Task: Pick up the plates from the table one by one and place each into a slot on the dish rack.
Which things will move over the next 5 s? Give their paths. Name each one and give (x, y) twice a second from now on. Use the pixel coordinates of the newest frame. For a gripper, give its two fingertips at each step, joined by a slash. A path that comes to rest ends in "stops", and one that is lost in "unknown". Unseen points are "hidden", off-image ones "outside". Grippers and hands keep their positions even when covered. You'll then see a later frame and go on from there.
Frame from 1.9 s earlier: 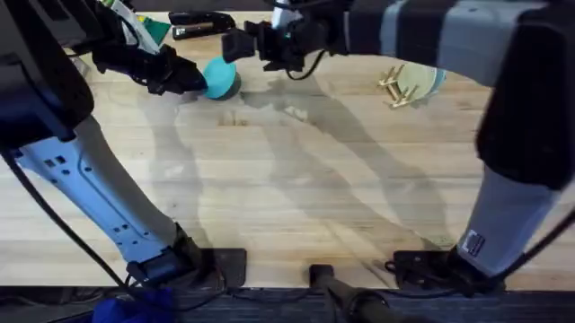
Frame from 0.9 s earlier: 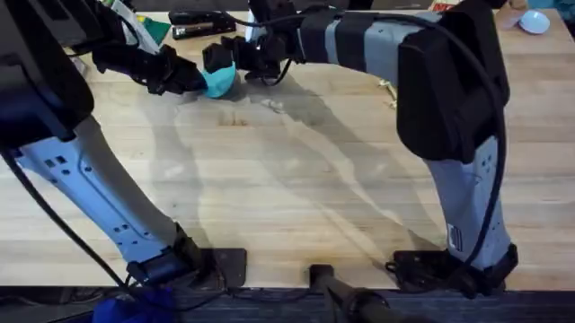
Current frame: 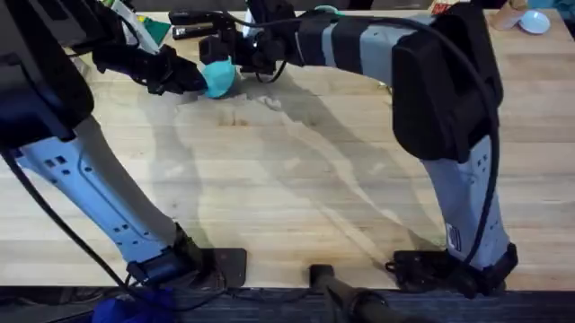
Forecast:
teal plate: (217, 76) (217, 76) (215, 74) (236, 68) (262, 61) (293, 58) (324, 64) (355, 64) (389, 57) (432, 50) (442, 45)
robot's left gripper: (203, 84)/(203, 84) (203, 84)/(203, 84) (203, 84)/(203, 84) (193, 76)/(193, 76) (196, 32)/(196, 32) (196, 20)/(196, 20) (182, 29)/(182, 29) (186, 84)/(186, 84) (196, 95)/(196, 95) (197, 90)/(197, 90) (178, 91)/(233, 89)
robot's right gripper: (208, 60)/(241, 68) (210, 68)/(236, 73) (223, 68)/(223, 68) (230, 79)/(230, 79) (260, 51)/(260, 51) (303, 51)/(303, 51) (335, 56)/(335, 56) (357, 56)/(358, 56) (396, 44)/(397, 44) (445, 43)/(445, 43) (451, 34)/(451, 34)

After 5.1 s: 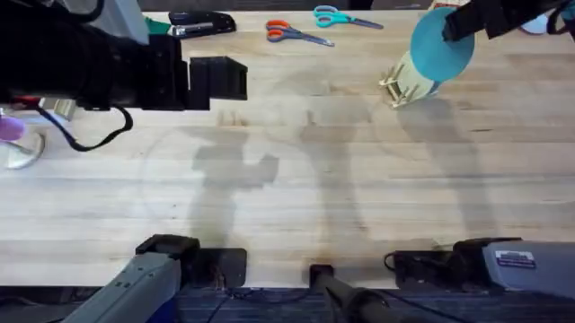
teal plate: (442, 44) (442, 35) (443, 27) (445, 21) (444, 24) (436, 33) (424, 49) (427, 49) (421, 45) (421, 48) (421, 51)
robot's right gripper: (451, 34)/(451, 34) (450, 31)/(450, 30) (450, 20)/(451, 20) (455, 11)/(455, 11) (455, 12)/(455, 12) (441, 26)/(442, 26) (430, 40)/(430, 40) stops

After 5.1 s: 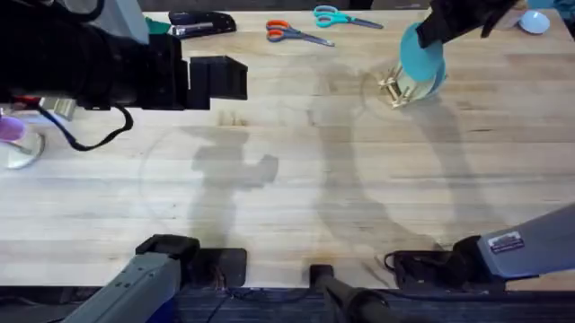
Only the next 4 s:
teal plate: (421, 52) (418, 60) (418, 66) (411, 74) stops
robot's right gripper: (428, 43)/(428, 43) (424, 51)/(424, 51) (423, 56)/(423, 56) (417, 63)/(417, 63) (414, 66)/(420, 64) (422, 56)/(428, 52) (442, 53)/(498, 29) (477, 72)/(545, 44) (479, 82)/(546, 54)

